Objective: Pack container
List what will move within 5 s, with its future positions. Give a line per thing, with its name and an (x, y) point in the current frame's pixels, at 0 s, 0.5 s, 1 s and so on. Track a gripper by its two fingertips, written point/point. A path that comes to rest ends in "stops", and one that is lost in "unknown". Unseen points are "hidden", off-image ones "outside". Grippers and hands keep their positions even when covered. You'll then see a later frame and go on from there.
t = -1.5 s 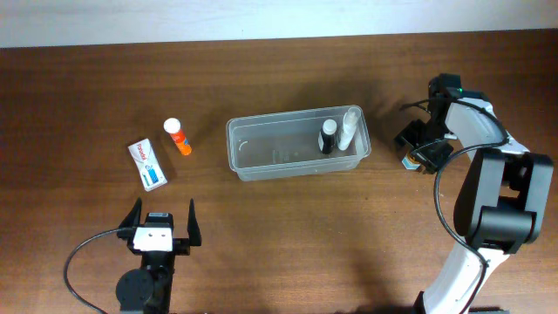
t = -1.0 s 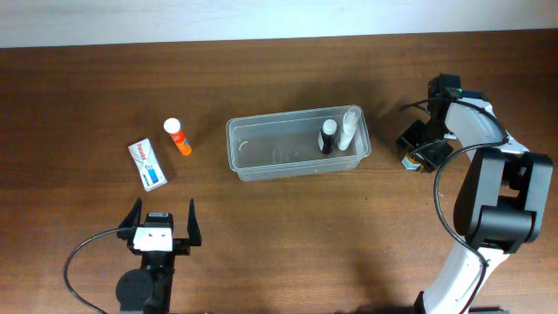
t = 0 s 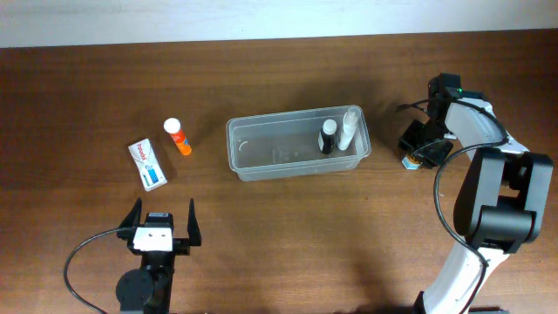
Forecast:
small jar with gold lid and blue label: (412, 161) (410, 162) (408, 163) (408, 159) (416, 136) (406, 109) (354, 127) (301, 145) (261, 159) (248, 163) (248, 163)
robot's right gripper: (402, 155)/(417, 165) (404, 156)/(415, 163) (399, 156)/(411, 164) (399, 160)/(408, 166) (412, 129)/(422, 135) (393, 101)/(404, 105) (324, 114)/(338, 112) (305, 124)/(320, 122) (303, 127)/(317, 125) (297, 125)/(311, 124) (372, 76)/(406, 86)

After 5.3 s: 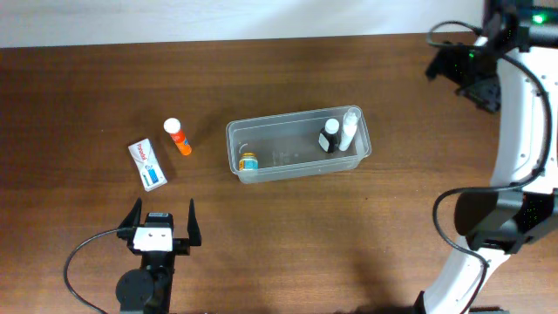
robot's left gripper: (142, 200)/(190, 201) (142, 200)/(190, 201) (142, 192)/(191, 196) (81, 166)/(143, 163) (85, 150)/(137, 139) (113, 159)/(154, 142) (127, 177)/(163, 157) (132, 183)/(166, 164) (130, 184)/(165, 165) (132, 192)/(167, 173) (132, 190)/(164, 173)
robot's right gripper: (431, 80)/(471, 104) (452, 109)/(486, 137) (451, 112)/(484, 140) stops

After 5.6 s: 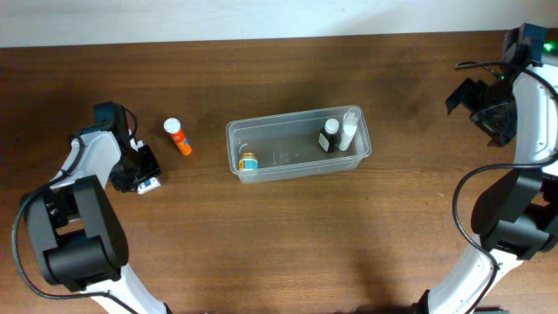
white Panadol box: (142, 167) (136, 159) (121, 129) (114, 73) (197, 110) (281, 147) (297, 154) stops
robot's left gripper: (139, 186)/(156, 177) (137, 179)/(152, 171) (117, 145)/(134, 137) (108, 82)/(128, 73) (221, 97)/(246, 97) (266, 124)/(284, 127) (232, 120)/(269, 126) (142, 124)/(187, 116) (150, 125)/(192, 117) (160, 135)/(199, 128) (165, 132)/(190, 127)

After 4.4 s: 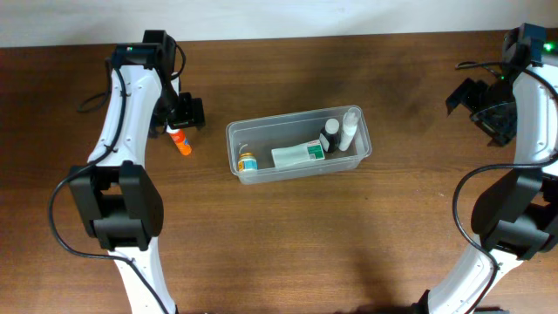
orange tube with white cap: (178, 137) (178, 137) (178, 137) (178, 137) (178, 139) (180, 139) (216, 121) (252, 103) (268, 115) (264, 129) (260, 142)
robot's left gripper: (159, 136)/(199, 129) (164, 132)/(192, 127) (168, 132)/(187, 128) (170, 132)/(185, 129) (172, 132)/(183, 130) (171, 132)/(182, 130) (163, 105)/(175, 103) (236, 92)/(249, 93) (262, 102)/(274, 105) (253, 123)/(266, 126) (256, 135)/(267, 137)

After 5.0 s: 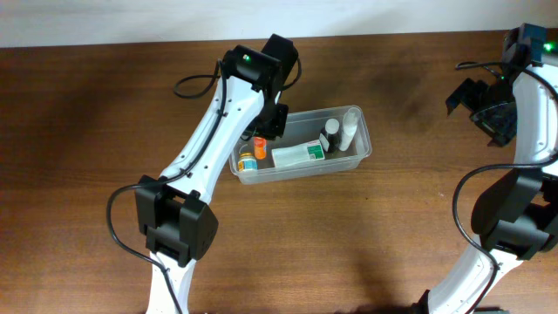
orange tube with white cap: (260, 142) (265, 147) (265, 149) (264, 153) (264, 153) (265, 155) (264, 162) stops
robot's left gripper: (256, 135)/(267, 137) (260, 138)/(272, 140) (260, 140)/(271, 142) (259, 145)/(270, 147) (259, 145)/(271, 147) (258, 143)/(275, 146) (257, 143)/(276, 146) (249, 130)/(268, 133) (245, 130)/(265, 132) (264, 144)/(284, 148) (257, 159)/(277, 162)

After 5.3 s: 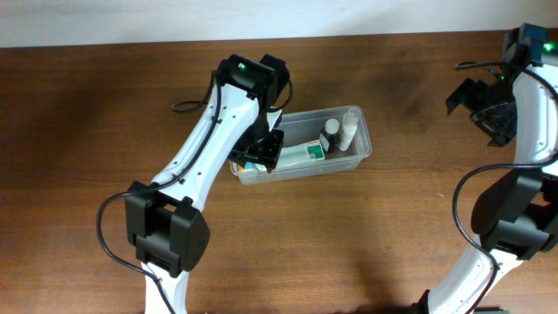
orange tube with white cap: (262, 163) (262, 163) (262, 163) (260, 164) (260, 163) (270, 159) (296, 151) (323, 143) (341, 137) (345, 137) (346, 142)
robot's left gripper: (247, 167)/(271, 171) (250, 162)/(273, 167) (251, 165)/(274, 169) (255, 164)/(272, 167) (257, 164)/(270, 167) (255, 146)/(269, 149) (286, 115)/(300, 118) (335, 121)/(349, 127) (344, 117)/(357, 122) (345, 123)/(358, 128) (344, 128)/(359, 133)

